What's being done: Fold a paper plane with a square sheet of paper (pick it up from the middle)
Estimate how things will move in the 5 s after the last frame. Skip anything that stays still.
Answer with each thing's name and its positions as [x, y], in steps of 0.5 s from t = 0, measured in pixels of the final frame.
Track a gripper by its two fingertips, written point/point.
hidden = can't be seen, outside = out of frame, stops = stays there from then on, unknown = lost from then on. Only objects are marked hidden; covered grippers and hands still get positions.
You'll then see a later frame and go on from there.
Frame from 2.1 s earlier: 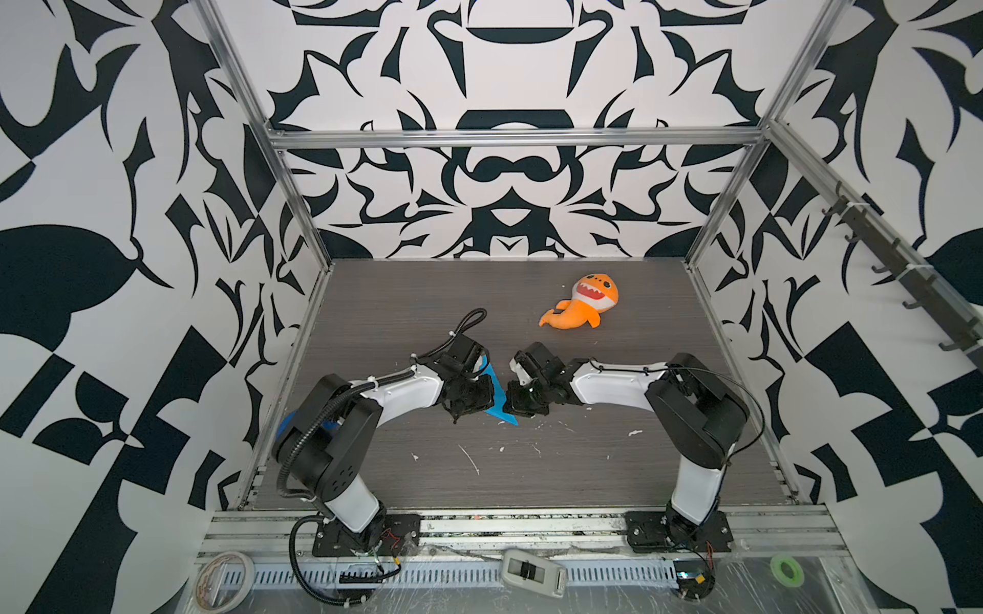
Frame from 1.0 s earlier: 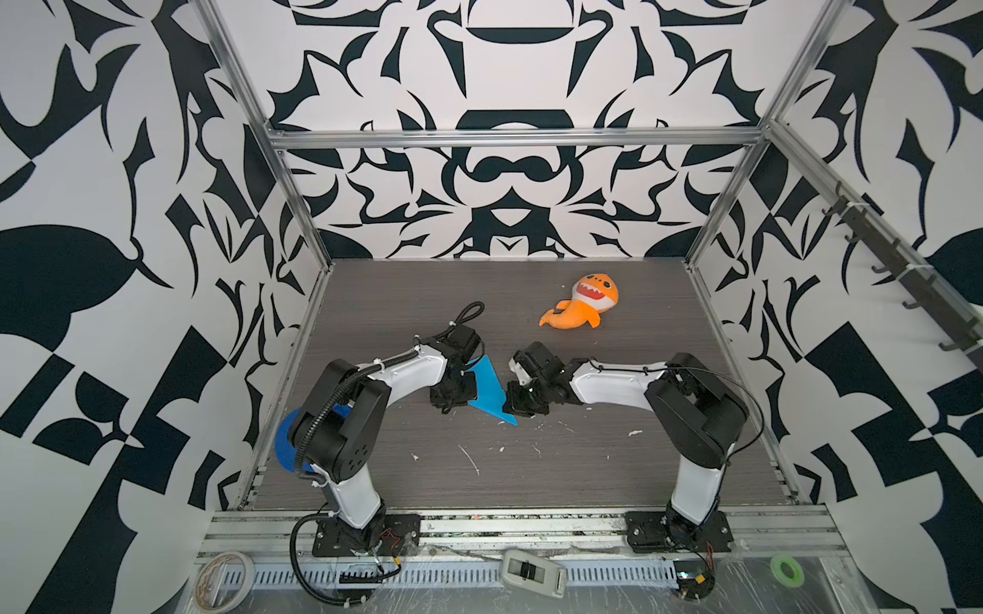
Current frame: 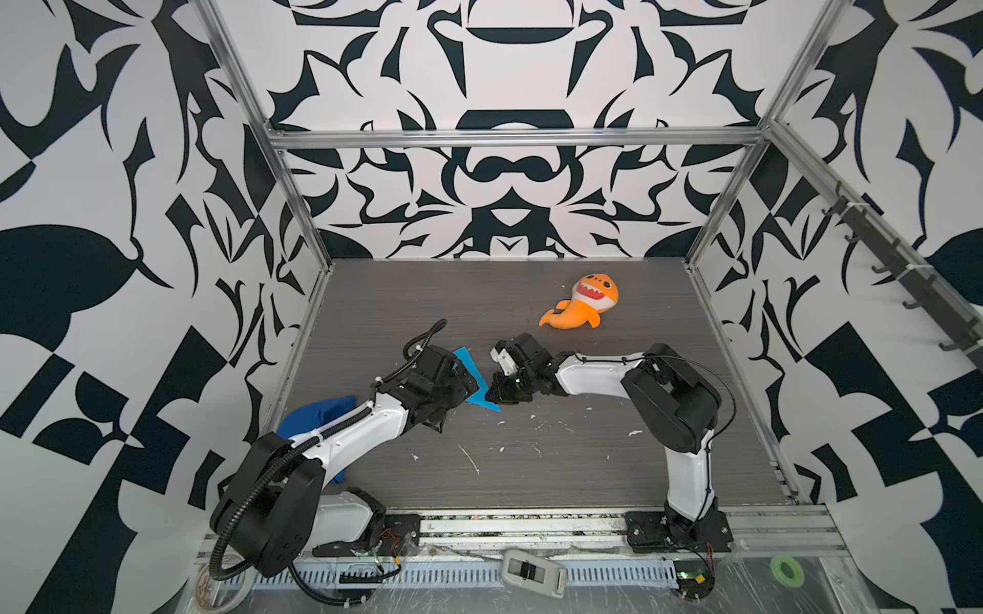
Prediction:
robot's left gripper: [447, 403]/[474, 381] [449, 403]/[475, 379] [440, 405]/[463, 380] [447, 400]/[468, 378] [452, 393]/[469, 376] [462, 386]/[474, 375] [466, 378]/[475, 373] [470, 377]/[472, 376] [469, 383]/[469, 383] [466, 393]/[466, 392] [465, 396]/[465, 395]
robot's right gripper: [488, 398]/[488, 398] [488, 390]/[488, 390] [492, 369]/[496, 369] [486, 370]/[495, 368] [489, 368]/[497, 366] [490, 368]/[498, 366] [490, 368]/[497, 367] [503, 372]/[512, 371] [504, 383]/[518, 373] [483, 410]/[490, 398] [479, 414]/[483, 405]

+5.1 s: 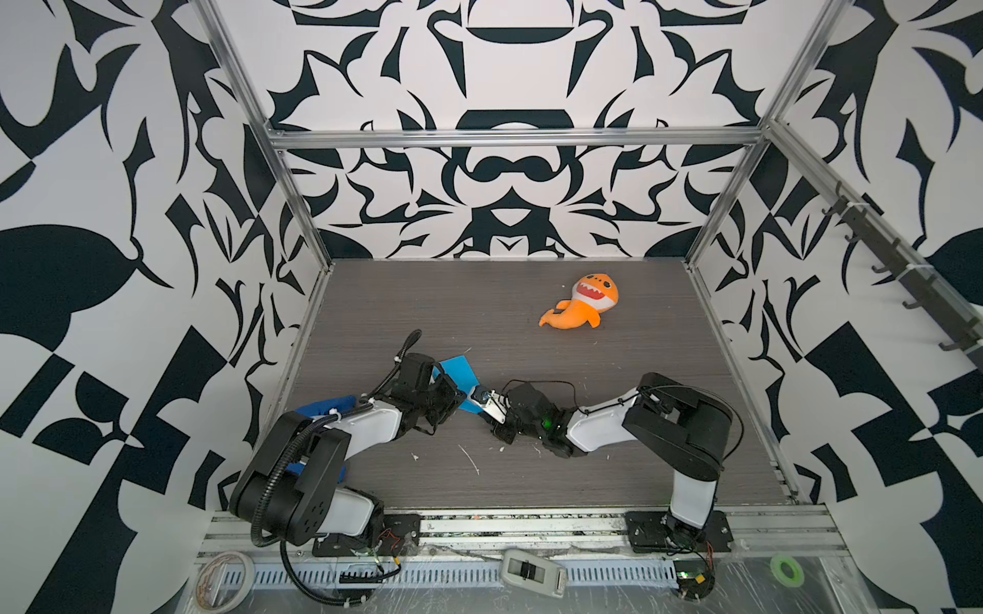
robot's left gripper: [465, 396]/[465, 395] [465, 395]/[466, 394] [464, 395]/[468, 390] [441, 389]/[454, 368] [437, 394]/[451, 373] [442, 392]/[452, 376] [448, 400]/[453, 392] [451, 405]/[454, 400] [451, 404]/[454, 399] [451, 398]/[455, 393] [458, 394]/[461, 389]

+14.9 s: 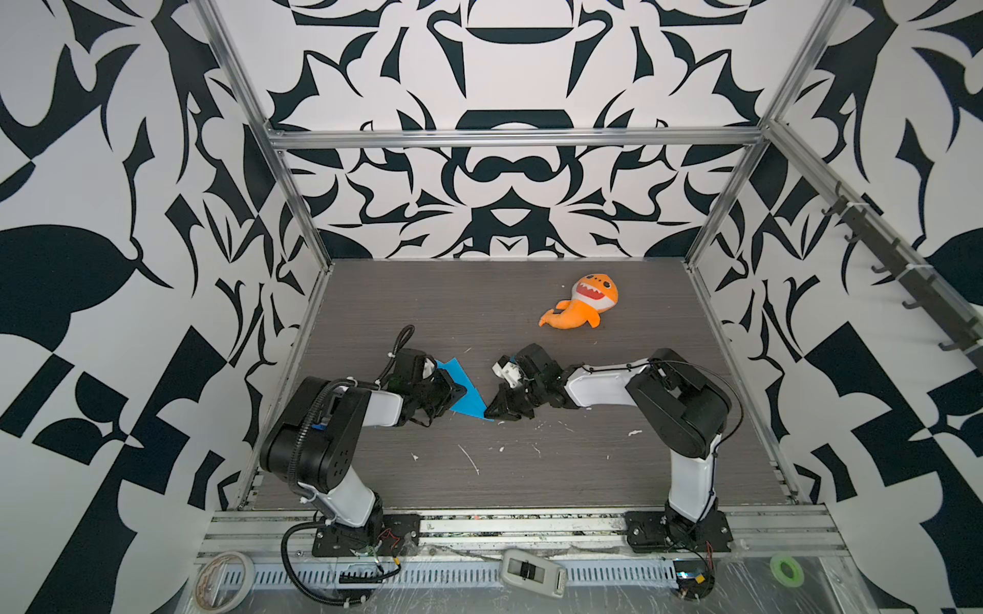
robot's right gripper: [486, 414]/[486, 414] [480, 405]/[480, 405] [501, 422]/[501, 422] [479, 400]/[479, 400] [484, 412]/[484, 412] [496, 421]/[496, 421] [477, 396]/[477, 396] [476, 404]/[476, 404] stops

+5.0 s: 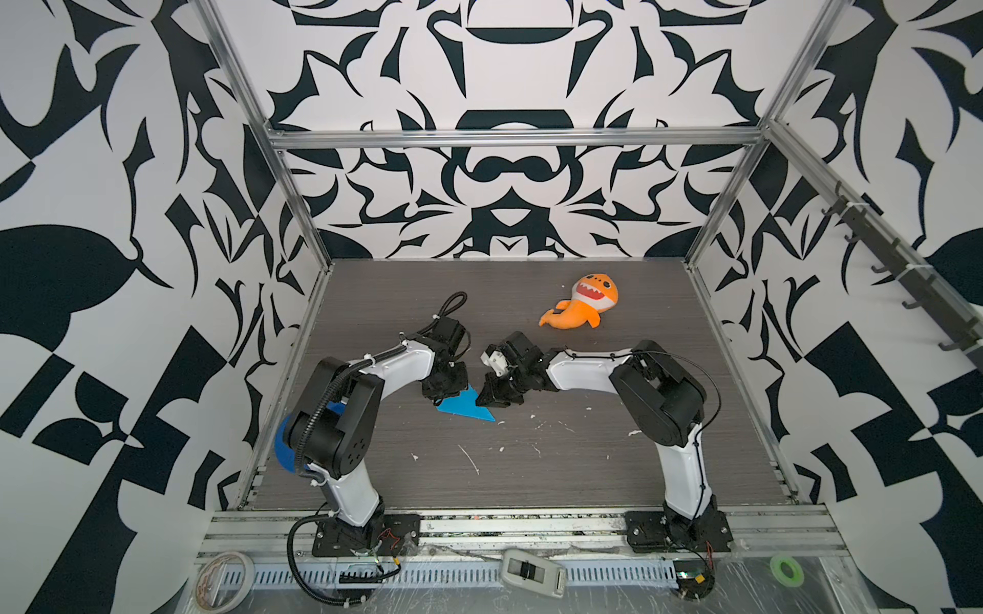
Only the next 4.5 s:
robot's left gripper: [453, 392]/[456, 392] [445, 387]/[448, 387] [431, 380]/[434, 379] [416, 372]/[419, 372] [445, 378]/[450, 376] [465, 397]/[467, 396] [449, 391]/[451, 391] [444, 379]/[445, 379] [453, 381]/[454, 381] [450, 385]/[450, 385]

